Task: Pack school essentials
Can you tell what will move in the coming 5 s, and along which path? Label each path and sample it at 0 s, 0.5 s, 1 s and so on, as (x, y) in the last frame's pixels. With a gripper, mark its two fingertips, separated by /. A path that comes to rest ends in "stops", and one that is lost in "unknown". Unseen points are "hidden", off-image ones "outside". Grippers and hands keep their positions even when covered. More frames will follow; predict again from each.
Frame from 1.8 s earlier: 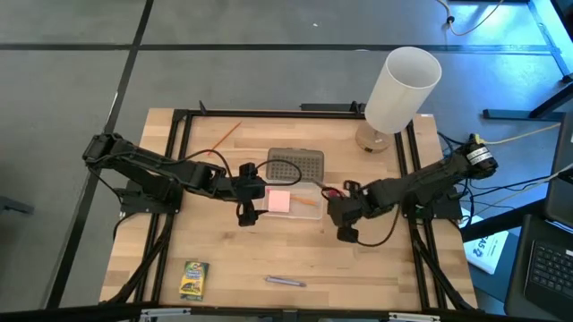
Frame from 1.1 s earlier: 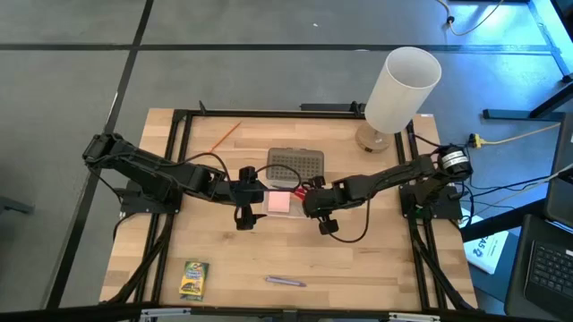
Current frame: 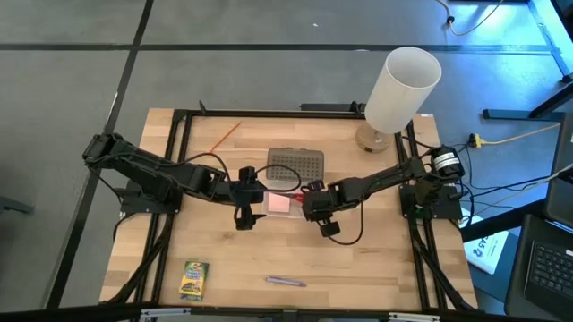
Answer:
red-handled scissors: (293, 196) (293, 202) (293, 208) stops
robot's left gripper: (266, 189)/(266, 214) (266, 189)/(266, 214) (260, 181)/(263, 206) (236, 162)/(247, 181) (220, 142)/(235, 156) (214, 139)/(231, 152) (207, 143)/(223, 155) stops
robot's right gripper: (313, 214)/(312, 212) (313, 215)/(311, 211) (312, 213)/(310, 208) (313, 211)/(312, 206) (313, 210)/(312, 205) (312, 210)/(311, 205) (311, 210)/(310, 205) (311, 210)/(311, 205) (308, 200)/(307, 195) stops

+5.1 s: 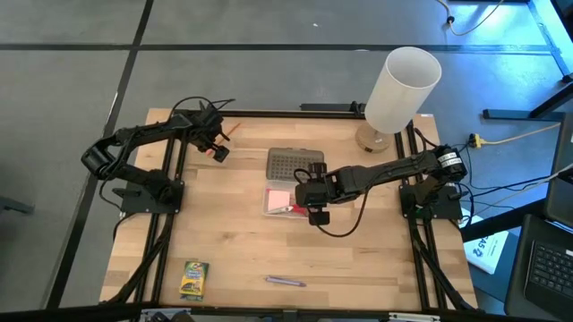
orange pencil: (225, 139) (225, 139) (225, 139) (225, 139) (225, 139) (227, 140) (227, 146) (228, 154) (244, 178) (275, 188) (289, 187)
robot's left gripper: (207, 145)/(222, 156) (205, 149)/(220, 160) (206, 151)/(221, 161) (210, 153)/(219, 159) (212, 155)/(215, 158) (213, 157)/(213, 157) (216, 160)/(216, 160) (224, 165)/(225, 165) (248, 180)/(248, 181) (270, 192)/(270, 193) (270, 192)/(270, 192)
robot's right gripper: (307, 196)/(307, 191) (306, 196)/(306, 191) (306, 196)/(306, 191) (306, 196)/(306, 191) (306, 196)/(306, 191) (306, 196)/(306, 191) (311, 194)/(312, 189) (324, 194)/(324, 188) stops

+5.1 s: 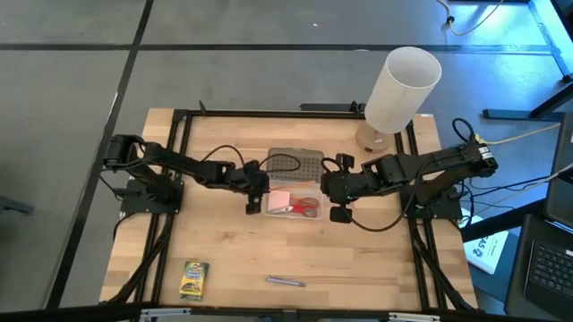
robot's left gripper: (270, 191)/(270, 191) (268, 190)/(268, 192) (267, 190)/(267, 193) (266, 188)/(267, 194) (270, 191)/(270, 198) (266, 217)/(266, 225) (256, 250)/(255, 258) (246, 264)/(246, 272) (243, 261)/(243, 269) stops
robot's right gripper: (324, 193)/(325, 187) (324, 193)/(325, 187) (324, 193)/(325, 187) (324, 193)/(325, 187) (328, 201)/(328, 194) (331, 240)/(330, 234) (329, 273)/(327, 267) (325, 277)/(323, 271) (318, 281)/(314, 268) (301, 288)/(298, 275) (299, 290)/(296, 277)

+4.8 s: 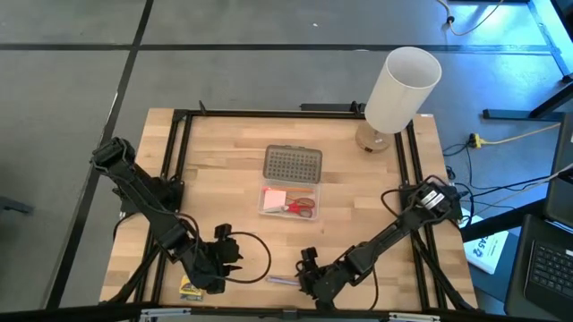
purple pen: (286, 281) (286, 281) (286, 278) (286, 275) (286, 271) (285, 254) (281, 227) (282, 214) (283, 201) (284, 190) (284, 188)
robot's left gripper: (242, 259)/(241, 267) (242, 259)/(241, 267) (242, 259)/(242, 267) (242, 259)/(242, 267) (242, 259)/(242, 267) (242, 259)/(242, 267) (243, 258)/(242, 266) (244, 257)/(243, 265) (245, 254)/(245, 262) (246, 252)/(246, 260) (242, 243)/(243, 250)
robot's right gripper: (299, 290)/(296, 277) (299, 288)/(297, 276) (299, 278)/(298, 269) (299, 274)/(299, 271) (298, 273)/(298, 269) (295, 260)/(295, 256) (294, 222)/(294, 219) (298, 196)/(298, 194) stops

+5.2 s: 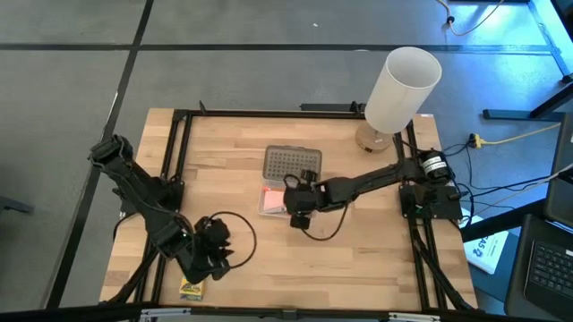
yellow crayon box: (193, 280) (193, 280) (193, 280) (193, 280) (193, 280) (193, 280) (193, 280) (193, 280) (193, 280) (195, 279) (209, 267)
robot's left gripper: (231, 245)/(233, 251) (200, 263)/(204, 268) (192, 268)/(198, 272) (196, 274)/(202, 277) (187, 275)/(200, 281) (181, 275)/(203, 283) (181, 277)/(203, 285) (186, 273)/(207, 284) (187, 273)/(207, 283) (192, 272)/(207, 280) (207, 263)/(219, 274)
robot's right gripper: (291, 201)/(293, 194) (282, 246)/(280, 238) (282, 253)/(278, 245) stops

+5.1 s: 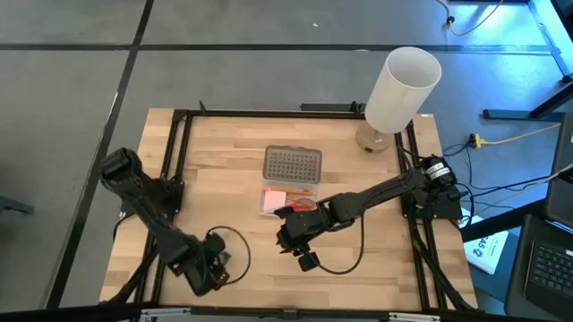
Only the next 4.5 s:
yellow crayon box: (212, 265) (240, 223) (265, 203) (273, 199) (278, 199) stops
robot's left gripper: (210, 258)/(221, 271) (240, 220)/(243, 237) (272, 188)/(270, 205) (282, 189)/(279, 206) (282, 191)/(278, 207) (281, 190)/(277, 206) (281, 191)/(277, 207) (281, 188)/(276, 210) (274, 172)/(274, 194) (261, 160)/(264, 179)
robot's right gripper: (281, 252)/(277, 245) (287, 222)/(287, 213) (305, 201)/(308, 193) (305, 205)/(307, 197) (303, 209)/(305, 201) (302, 209)/(304, 201) (300, 210)/(302, 202) stops

